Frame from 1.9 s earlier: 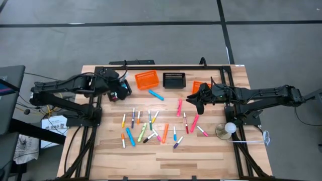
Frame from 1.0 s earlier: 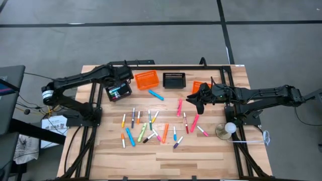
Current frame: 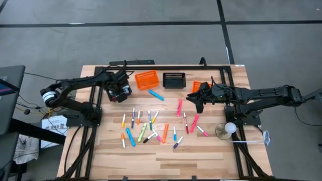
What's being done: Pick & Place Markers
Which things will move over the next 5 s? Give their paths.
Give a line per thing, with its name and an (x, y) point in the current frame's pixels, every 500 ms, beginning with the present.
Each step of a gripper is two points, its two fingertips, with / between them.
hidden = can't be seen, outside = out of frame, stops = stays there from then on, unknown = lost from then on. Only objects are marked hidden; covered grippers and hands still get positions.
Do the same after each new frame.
robot's left gripper: (120, 89)/(121, 91) (120, 90)/(121, 92) (119, 90)/(121, 93) (120, 87)/(124, 91) (127, 98)/(129, 102) (134, 98)/(136, 103) (133, 100)/(135, 104) (134, 101)/(137, 106) (134, 105)/(136, 109) stops
robot's right gripper: (186, 98)/(187, 96) (186, 98)/(187, 96) (186, 98)/(187, 96) (186, 98)/(187, 96) (186, 103)/(187, 101) (189, 111)/(189, 109) (194, 123)/(194, 121) (194, 124)/(192, 122) (196, 123)/(195, 121) (195, 125)/(193, 122) (195, 122)/(193, 120)

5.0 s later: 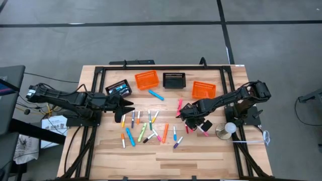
pink highlighter: (194, 123) hidden hidden hidden (184, 119) (175, 120) (165, 120) (159, 119) (156, 114) (154, 110) (153, 108)
robot's left gripper: (134, 104)/(135, 108) (134, 104)/(135, 109) (134, 103)/(135, 108) (134, 103)/(135, 108) (134, 103)/(135, 108) (132, 105)/(132, 111) (124, 112)/(122, 117) (121, 118)/(118, 123) stops
robot's right gripper: (195, 122)/(193, 120) (197, 124)/(195, 122) (196, 122)/(194, 121) (196, 121)/(196, 120) (193, 120)/(192, 119) (182, 128)/(181, 127) (167, 130)/(166, 128) (164, 123)/(162, 123) (159, 119)/(158, 118) (155, 113)/(154, 112) (154, 112)/(154, 111)

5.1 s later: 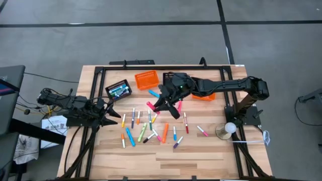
pink highlighter: (153, 108) (154, 89) (146, 84) (144, 77) (145, 80) (145, 80) (146, 81) stops
robot's right gripper: (154, 110)/(153, 109) (153, 90)/(153, 89) (147, 86)/(147, 85) (145, 77)/(145, 76) (145, 81)/(145, 80) (147, 82)/(147, 80) (148, 82)/(147, 81) (147, 83)/(147, 79) (148, 84)/(148, 81) (167, 94)/(168, 91) (170, 100)/(172, 97)

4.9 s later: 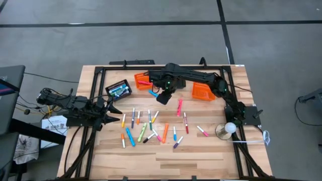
pink highlighter: (180, 108) (180, 108) (180, 108) (180, 108) (180, 108) (179, 108) (180, 108) (177, 107) (173, 107) (167, 108) (164, 109)
white marker with dark red cap: (186, 123) (186, 123) (186, 123) (186, 123) (186, 123) (186, 123) (190, 124) (193, 125) (195, 126) stops
robot's right gripper: (169, 99)/(171, 96) (178, 105)/(181, 102) (184, 104)/(187, 102) (178, 108)/(183, 106) (177, 108)/(184, 107) (176, 108)/(183, 107) (178, 108)/(182, 108) (178, 108)/(180, 107) (175, 108)/(176, 107) (166, 110)/(166, 110) (164, 112)/(164, 112)

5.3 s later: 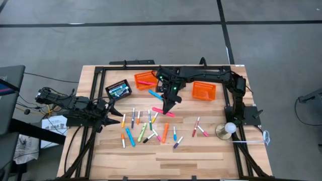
pink highlighter: (164, 112) (157, 109) (153, 91) (153, 81) (149, 77) (144, 74) (146, 75) (146, 76) (147, 77) (147, 79) (147, 80)
robot's right gripper: (164, 114)/(164, 114) (158, 111)/(157, 111) (151, 91)/(151, 90) (150, 82)/(150, 81) (148, 77)/(148, 75) (141, 76)/(141, 75) (145, 79)/(145, 78) (146, 80)/(146, 79) stops

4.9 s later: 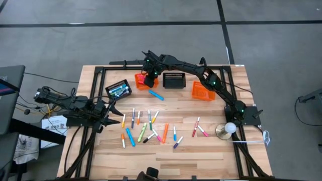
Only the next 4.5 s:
robot's right gripper: (145, 82)/(146, 81) (145, 83)/(146, 80) (148, 82)/(148, 79) (168, 103)/(167, 99) (169, 112)/(168, 108) (168, 121)/(165, 117) (169, 132)/(166, 129) (175, 134)/(173, 131) (192, 125)/(190, 123) (175, 127)/(174, 125)

